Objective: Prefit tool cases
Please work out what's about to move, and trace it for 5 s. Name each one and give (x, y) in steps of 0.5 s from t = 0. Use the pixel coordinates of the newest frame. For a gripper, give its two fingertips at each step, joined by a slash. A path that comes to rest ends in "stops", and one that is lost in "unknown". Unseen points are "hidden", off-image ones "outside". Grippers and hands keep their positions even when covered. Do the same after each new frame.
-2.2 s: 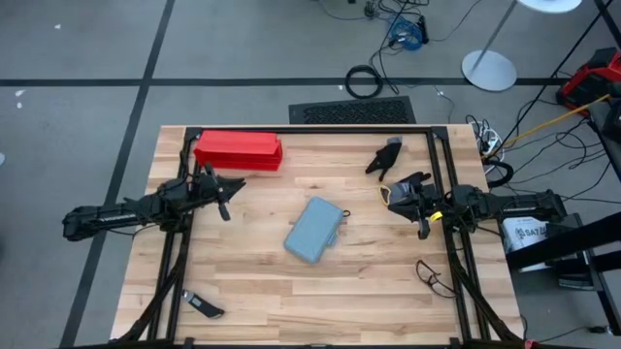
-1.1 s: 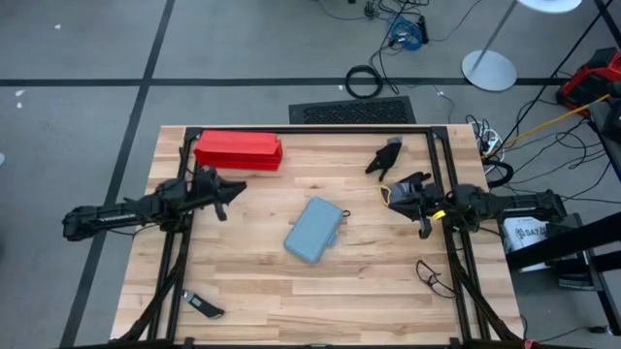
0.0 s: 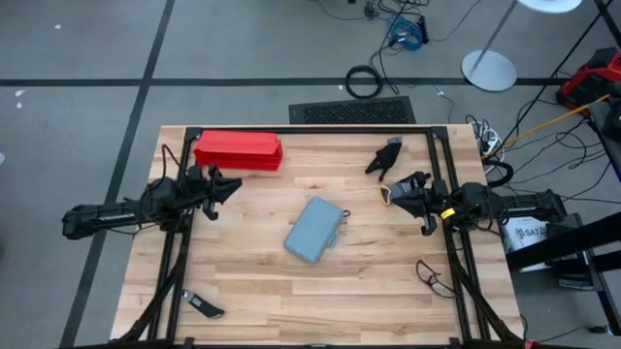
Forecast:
robot's left gripper: (243, 183)/(243, 186) (261, 184)/(261, 188) (304, 195)/(305, 198) (287, 214)/(287, 217) (269, 205)/(269, 208) (269, 205)/(270, 208) (272, 205)/(272, 209) (272, 205)/(273, 209) (279, 205)/(280, 208) (281, 190)/(282, 194) (276, 191)/(277, 195)
robot's right gripper: (393, 200)/(393, 199) (402, 196)/(401, 190) (362, 223)/(362, 218) (349, 240)/(347, 235) (340, 242)/(338, 237) (336, 238)/(335, 235) (334, 236)/(334, 236) (332, 241)/(332, 241) (324, 239)/(324, 239) (317, 236)/(317, 236) (312, 218)/(312, 218)

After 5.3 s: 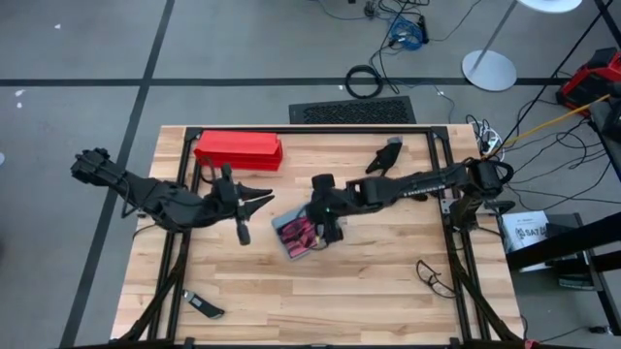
blue-grey tool case: (307, 228) (311, 205) (315, 216) (316, 223) (314, 212) (313, 203) (312, 193) (314, 188) (314, 186) (317, 203) (317, 214)
robot's left gripper: (272, 191)/(274, 196) (270, 189)/(271, 193) (263, 183)/(264, 188) (263, 187)/(265, 192) (266, 200)/(267, 204) (266, 211)/(267, 215) (261, 210)/(262, 214) (261, 212)/(261, 217) (259, 215)/(260, 220) (259, 215)/(260, 220) (258, 204)/(260, 208)
robot's right gripper: (311, 210)/(311, 210) (313, 192)/(313, 192) (317, 199)/(317, 199) (322, 212)/(322, 212) (320, 191)/(320, 191) (317, 181)/(317, 181) (318, 172)/(317, 166) (320, 161)/(319, 154) (311, 168)/(311, 168) (314, 198)/(314, 198) (314, 200)/(314, 200)

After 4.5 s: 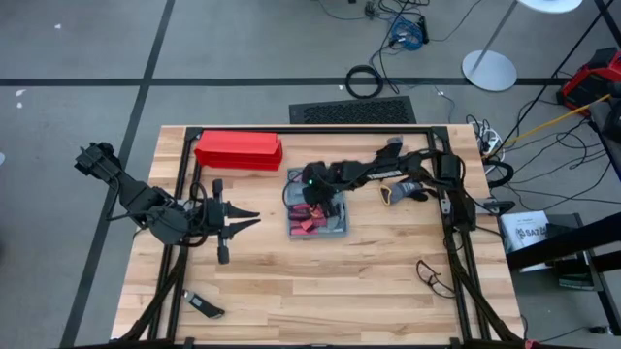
blue-grey tool case: (317, 203) (317, 214) (317, 214) (320, 214) (322, 213) (323, 214) (322, 216) (323, 221) (328, 232) (335, 239) (339, 241)
pink tape measure: hidden hidden (333, 189) (329, 185) (325, 182) (321, 182) (318, 185) (317, 191) (317, 204) (318, 215) (319, 218)
robot's left gripper: (259, 215)/(260, 220) (258, 204)/(260, 208) (293, 193)/(294, 197) (305, 193)/(305, 196) (297, 198)/(297, 201) (303, 224)/(302, 227) (301, 192)/(300, 195) (292, 192)/(292, 195) (295, 219)/(295, 221) (307, 241)/(307, 244) (306, 209)/(307, 212)
robot's right gripper: (314, 198)/(314, 198) (314, 200)/(314, 200) (335, 232)/(335, 232) (330, 239)/(330, 239) (343, 233)/(343, 233) (347, 212)/(347, 212) (343, 210)/(343, 210) (350, 214)/(350, 214) (352, 216)/(352, 216) (351, 215)/(351, 215) (349, 214)/(351, 206)

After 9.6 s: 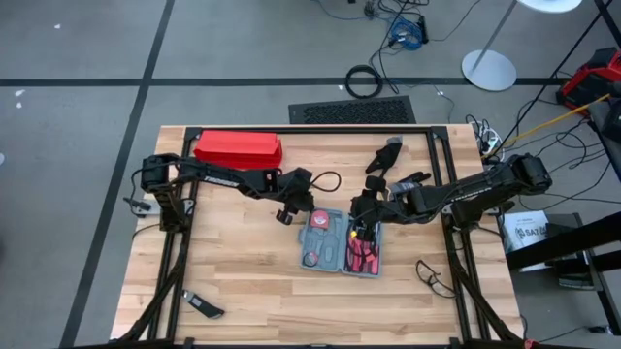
pink tape measure: (320, 219) (321, 219) (321, 219) (321, 219) hidden hidden hidden hidden hidden (291, 215) hidden
robot's left gripper: (312, 197)/(307, 206) (312, 203)/(307, 212) (313, 206)/(311, 209) (312, 204)/(312, 204) (316, 193)/(316, 193) (290, 179)/(290, 179) (283, 188)/(283, 189) (283, 193)/(283, 195) (272, 174)/(273, 185) (288, 197)/(288, 210) (291, 210)/(292, 223)
robot's right gripper: (349, 212)/(352, 201) (349, 212)/(351, 200) (348, 212)/(351, 200) (348, 212)/(351, 200) (348, 212)/(351, 200) (349, 212)/(351, 201) (351, 213)/(354, 202) (351, 213)/(354, 202) (351, 213)/(354, 202) (329, 242)/(329, 230) (305, 248)/(305, 237)

